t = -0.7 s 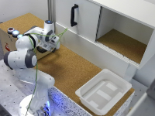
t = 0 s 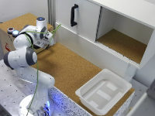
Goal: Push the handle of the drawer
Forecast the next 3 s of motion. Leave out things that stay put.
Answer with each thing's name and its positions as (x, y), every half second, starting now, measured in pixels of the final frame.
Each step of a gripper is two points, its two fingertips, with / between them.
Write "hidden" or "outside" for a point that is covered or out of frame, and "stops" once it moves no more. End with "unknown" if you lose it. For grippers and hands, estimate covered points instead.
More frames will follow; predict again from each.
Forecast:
gripper: (45, 45)/(45, 45) (46, 45)/(46, 45) (49, 46)/(45, 45) (51, 47)/(44, 44) stops

